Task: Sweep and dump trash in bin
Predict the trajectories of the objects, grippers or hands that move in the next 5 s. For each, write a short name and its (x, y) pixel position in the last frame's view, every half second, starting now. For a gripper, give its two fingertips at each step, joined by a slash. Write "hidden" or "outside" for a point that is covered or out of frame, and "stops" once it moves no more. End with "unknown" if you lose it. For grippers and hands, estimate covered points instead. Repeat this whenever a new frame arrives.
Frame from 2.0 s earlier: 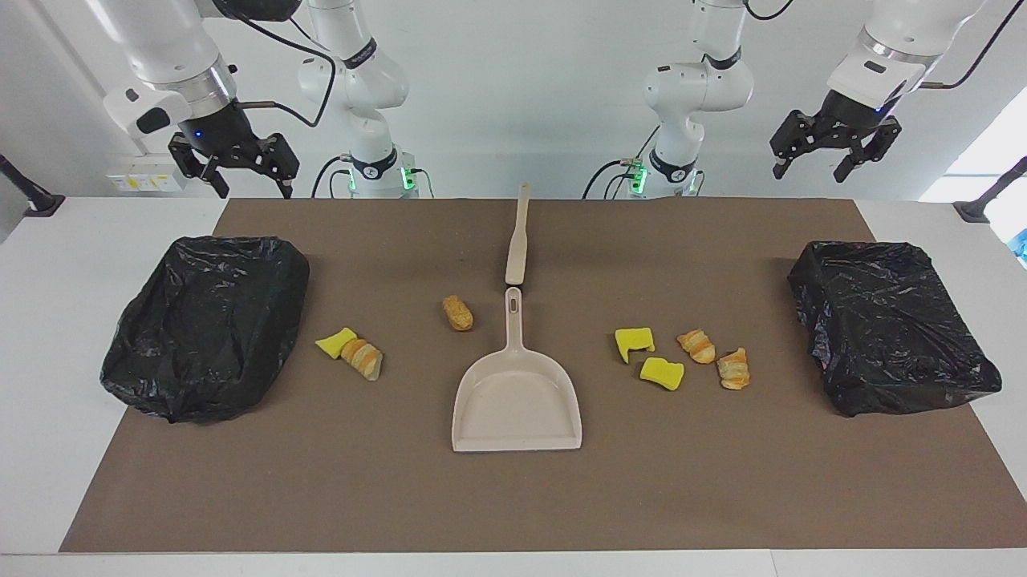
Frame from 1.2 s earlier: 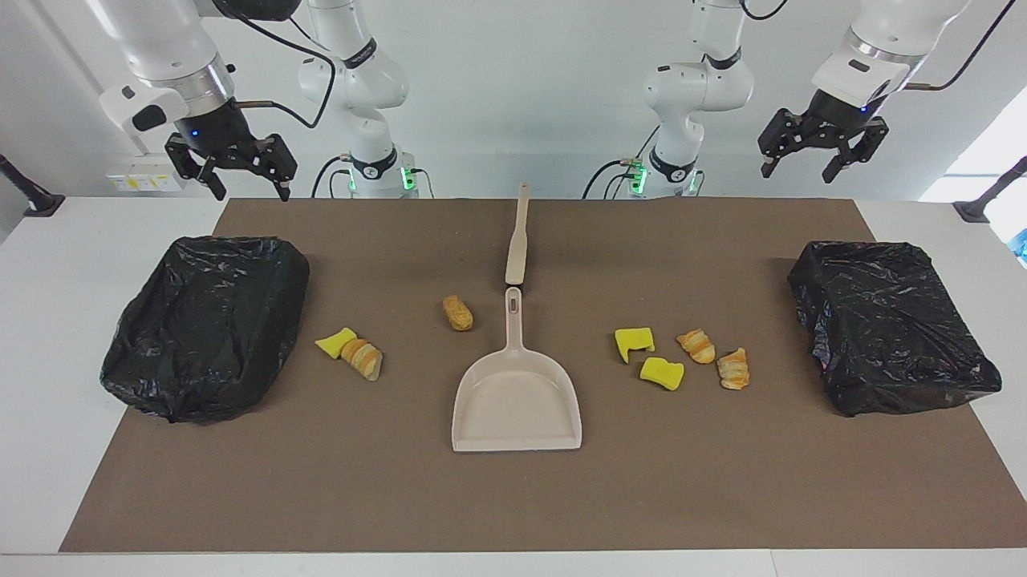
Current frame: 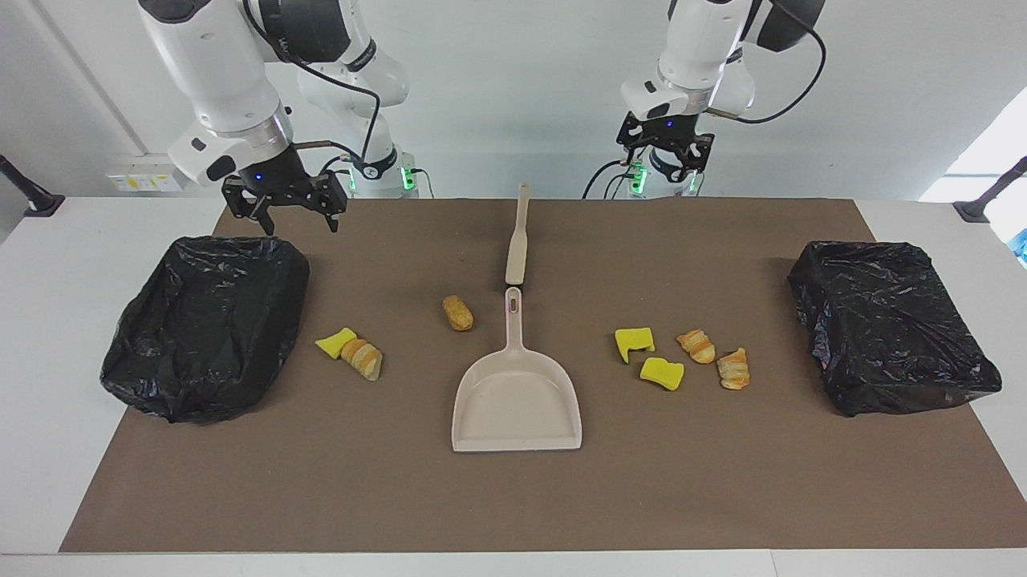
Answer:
beige hand brush: (517, 245) (517, 245) (517, 245) (517, 245) (517, 245) (517, 245) (513, 250) (560, 247) (634, 265) (715, 311) (769, 352)
robot's left gripper: (634, 162)/(682, 178) (591, 167)/(634, 184) (542, 177)/(581, 194) (500, 202)/(535, 217) (496, 205)/(528, 219) (500, 212)/(529, 224) (524, 216)/(534, 220) (564, 206)/(575, 209) (635, 216)/(647, 219) (728, 276)/(741, 277) (758, 313)/(772, 315)
robot's right gripper: (272, 229)/(330, 227) (270, 239)/(329, 237) (298, 274)/(355, 271) (362, 312)/(415, 308) (373, 325)/(424, 322) (373, 325)/(424, 322) (373, 326)/(425, 323) (399, 328)/(450, 326) (455, 327)/(503, 325) (496, 315)/(540, 313) (499, 324)/(522, 323)

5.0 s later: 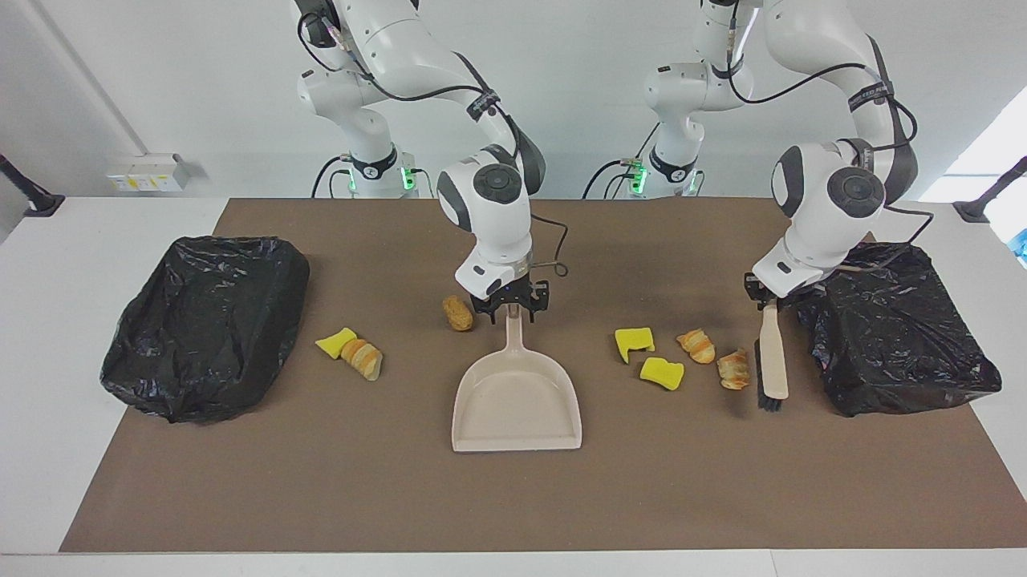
beige dustpan: (515, 394) (516, 392) (529, 379) (537, 356) (521, 329) stops
beige hand brush: (772, 354) (755, 353) (719, 332) (678, 321) (694, 324) (617, 307) (570, 286) (597, 277) (622, 276) (609, 279) (601, 276)
notched yellow-green sponge piece: (634, 341) (634, 341) (633, 341) (629, 341) (629, 341) (575, 337) (525, 331) (513, 329) stops
oblong yellow sponge piece: (661, 373) (661, 373) (659, 373) (647, 373) (647, 373) (618, 373) (594, 372) stops
small croissant piece: (696, 345) (693, 342) (674, 331) (647, 313) (647, 313) (622, 299) (608, 290) (608, 290) (606, 292) (599, 293) (594, 295)
chunky croissant piece: (733, 369) (728, 366) (700, 351) (658, 338) (659, 338) (597, 323) (542, 310) (531, 308) stops
robot's left gripper: (758, 313)/(771, 315) (743, 299)/(755, 301) (683, 280)/(695, 281) (689, 283)/(701, 281) (676, 287)/(688, 285) (608, 274)/(620, 275) (549, 247)/(560, 250) (584, 241)/(595, 239) (600, 244)/(609, 240) (573, 251)/(582, 248) (588, 229)/(598, 225)
robot's right gripper: (500, 324)/(521, 324) (502, 323)/(517, 322) (479, 309)/(492, 302) (465, 307)/(471, 295) (452, 311)/(456, 298) (452, 315)/(455, 302) stops

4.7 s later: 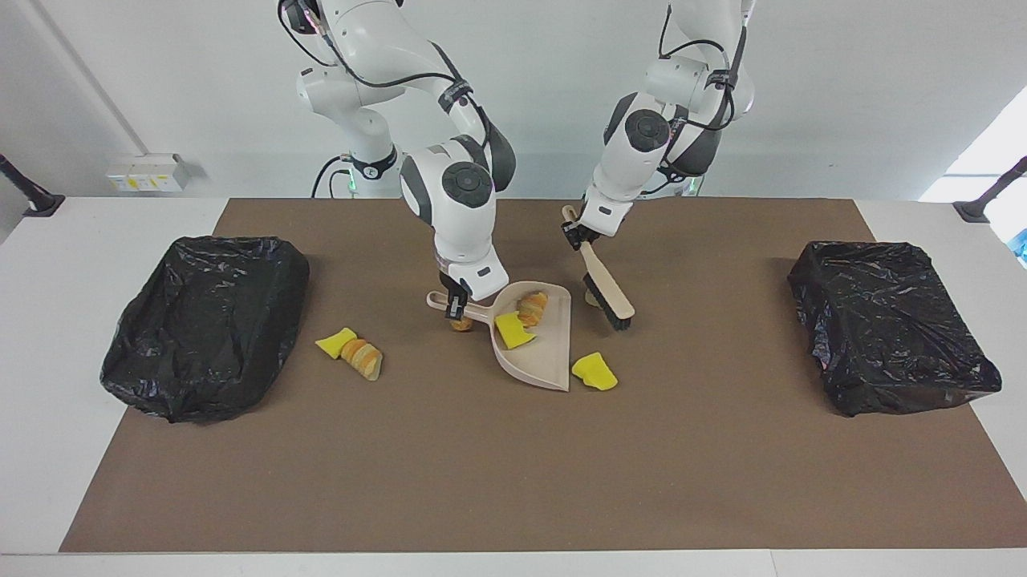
beige hand brush: (603, 280) (599, 272) (591, 267) (566, 279) (588, 302) (627, 343) (608, 341) (577, 308) (588, 302) (656, 306) (716, 295)
oblong yellow sponge piece: (594, 372) (595, 370) (597, 369) (597, 369) (597, 369) (594, 367) (580, 349) (555, 314) (546, 318) (552, 337) (545, 334)
small croissant piece: (595, 293) (593, 296) (586, 303) (569, 328) (569, 329) (565, 328) (559, 318) (549, 298) stops
robot's left gripper: (574, 248)/(584, 245) (591, 222)/(601, 218) (562, 239)/(572, 236) (533, 248)/(543, 248) (587, 255)/(599, 257) (654, 317)/(667, 321) (624, 308)/(635, 313) (583, 261)/(593, 267) (583, 259)/(595, 261) (639, 259)/(652, 260) (704, 249)/(717, 250)

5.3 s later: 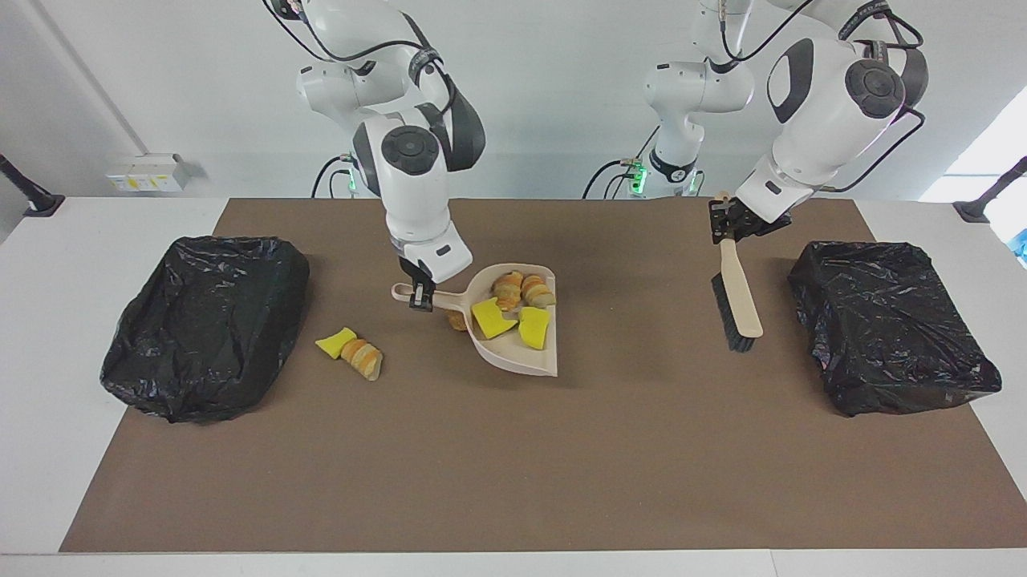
beige dustpan: (504, 316) (427, 295) (324, 272) (224, 255) (174, 258) (153, 263) (145, 268) (139, 272) (133, 270) (135, 263) (139, 258)
beige hand brush: (735, 290) (662, 266) (576, 252) (525, 255) (516, 256) stops
notched yellow-green sponge piece: (491, 317) (413, 301) (310, 279) (206, 258) (157, 258) (140, 263) (145, 270) (151, 277) (164, 277) (188, 276) (208, 281)
oblong yellow sponge piece: (534, 327) (456, 307) (353, 284) (249, 268) (200, 274) (183, 282) (186, 293) (193, 309) (198, 334) (189, 333) (189, 333)
small croissant piece: (538, 290) (463, 268) (366, 246) (269, 233) (225, 241) (234, 264) (254, 273) stops
chunky croissant piece: (509, 290) (432, 270) (334, 247) (237, 229) (192, 235) (186, 243) (205, 265) (210, 289) stops
robot's left gripper: (716, 240)/(730, 242) (660, 220)/(674, 221) (563, 211)/(575, 212) (517, 219)/(528, 219) (505, 221)/(516, 220) (500, 225)/(512, 225) (501, 232)/(539, 229) (572, 257)/(613, 249) (659, 254)/(701, 249) (703, 241)/(745, 240) (734, 238)/(778, 239)
robot's right gripper: (426, 310)/(429, 296) (343, 296)/(346, 281) (239, 273)/(244, 258) (126, 247)/(132, 232) (60, 236)/(68, 221) (40, 233)/(48, 218) (28, 234)/(36, 218) (25, 236)/(32, 219) (32, 236)/(37, 219) (41, 211)/(46, 195) (50, 215)/(55, 198)

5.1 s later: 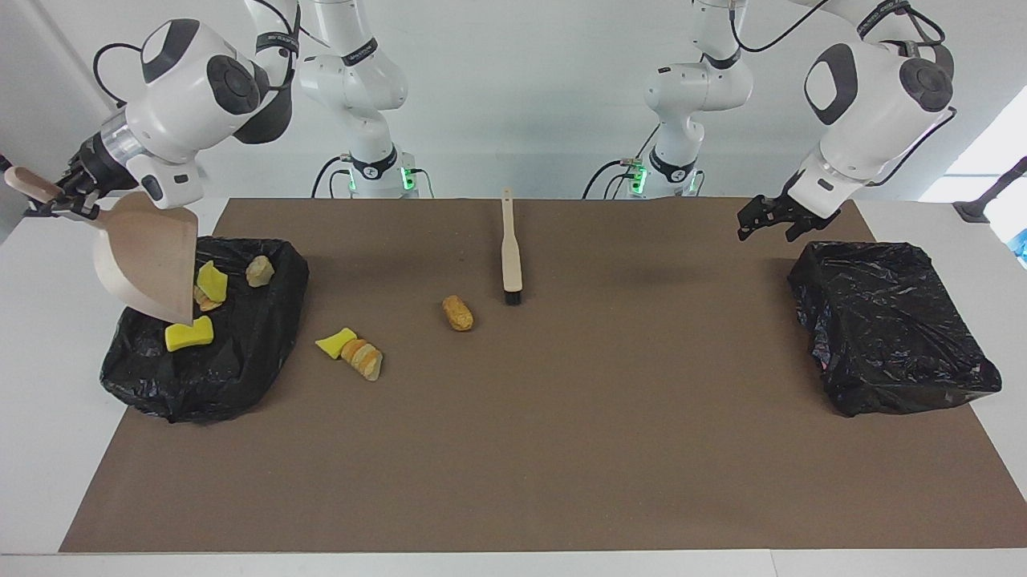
beige dustpan: (140, 256) (199, 251) (261, 279) (302, 311) (379, 344) (460, 378) (508, 396) (528, 403) stops
notched yellow-green sponge piece: (212, 282) (237, 288) hidden hidden (241, 288) stops
robot's left gripper: (742, 237)/(786, 238) (765, 215)/(814, 217) (788, 173)/(841, 177) (795, 166)/(850, 168) (792, 165)/(847, 167) (791, 165)/(847, 167) (790, 165)/(845, 167) (786, 165)/(841, 167) (786, 165)/(840, 167) (785, 165)/(840, 168) (735, 204)/(790, 209)
robot's right gripper: (49, 211)/(55, 195) (96, 207)/(103, 192) (175, 221)/(188, 209) (249, 236)/(268, 231) (365, 264)/(382, 262) (460, 298)/(477, 298) (513, 320)/(528, 320) (505, 330)/(541, 329) (486, 287)/(533, 286) (485, 243)/(529, 241) (486, 222)/(525, 221)

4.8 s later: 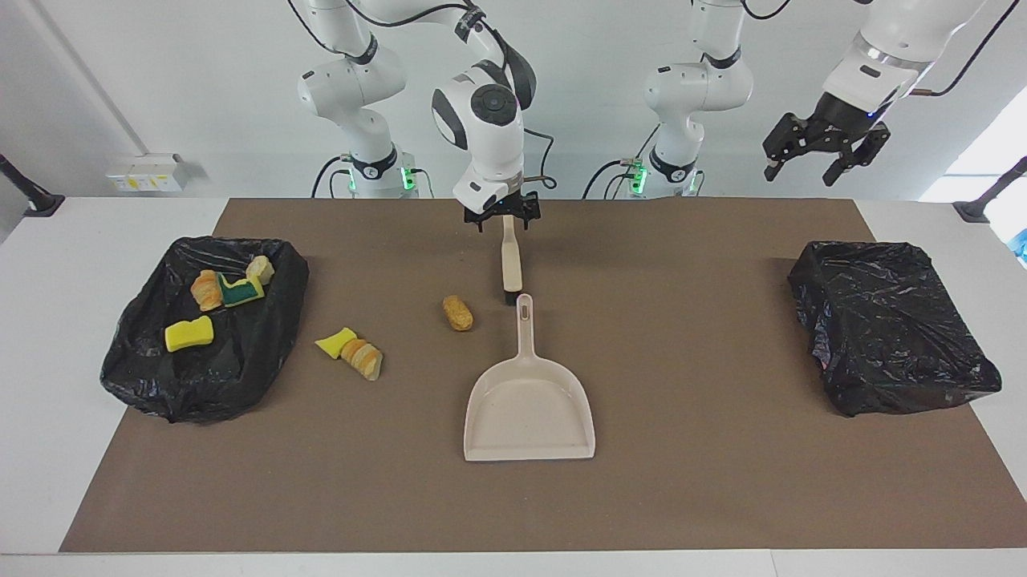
beige dustpan: (528, 404) (528, 404) (528, 404) (528, 404) (528, 404) (528, 404) (524, 406) (540, 399) (541, 369) (535, 332) (526, 314)
beige hand brush: (510, 256) (510, 256) (510, 256) (509, 256) (502, 250) (455, 252) (375, 275) (316, 304) (332, 321) (376, 325) (412, 317)
triangular yellow sponge piece: (335, 341) (335, 341) (335, 341) (335, 341) (335, 341) (335, 341) (335, 341) (335, 341) (355, 340) (391, 335) (428, 329)
long striped croissant piece: (363, 359) (363, 359) (363, 359) (363, 359) (363, 359) (363, 359) (363, 359) (363, 359) (377, 363) (403, 366) (440, 361)
robot's left gripper: (772, 177)/(826, 181) (659, 256)/(711, 259) (566, 296)/(615, 302) (524, 323)/(570, 331) (505, 323)/(549, 331) (512, 330)/(544, 336) (527, 335)/(542, 338) (573, 330)/(588, 338) (602, 321)/(611, 333) (598, 298)/(603, 311) (585, 282)/(589, 295)
robot's right gripper: (483, 230)/(524, 228) (490, 218)/(527, 218) (494, 220)/(520, 220) (502, 220)/(515, 220) (502, 213)/(512, 214) (452, 208)/(463, 207) (374, 226)/(386, 227) (308, 258)/(320, 259) (314, 283)/(326, 283) (366, 284)/(378, 283) (408, 277)/(419, 275)

